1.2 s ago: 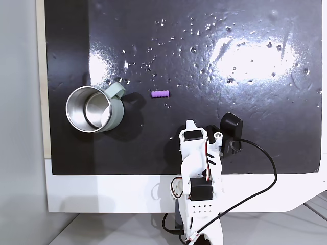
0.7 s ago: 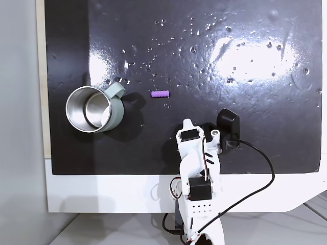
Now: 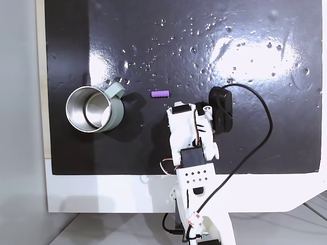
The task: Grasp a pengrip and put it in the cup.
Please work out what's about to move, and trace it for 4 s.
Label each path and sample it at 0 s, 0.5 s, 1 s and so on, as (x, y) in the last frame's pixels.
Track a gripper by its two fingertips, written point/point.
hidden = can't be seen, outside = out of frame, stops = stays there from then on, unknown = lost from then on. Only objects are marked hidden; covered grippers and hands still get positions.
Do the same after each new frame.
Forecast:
gripper: (181, 105)/(181, 105) (174, 99)/(174, 99) (168, 93)/(167, 81) (157, 102)/(154, 90) (157, 104)/(156, 101) (150, 102)/(150, 101) (118, 111)/(118, 110) (91, 110)/(90, 109) (84, 111)/(69, 102)

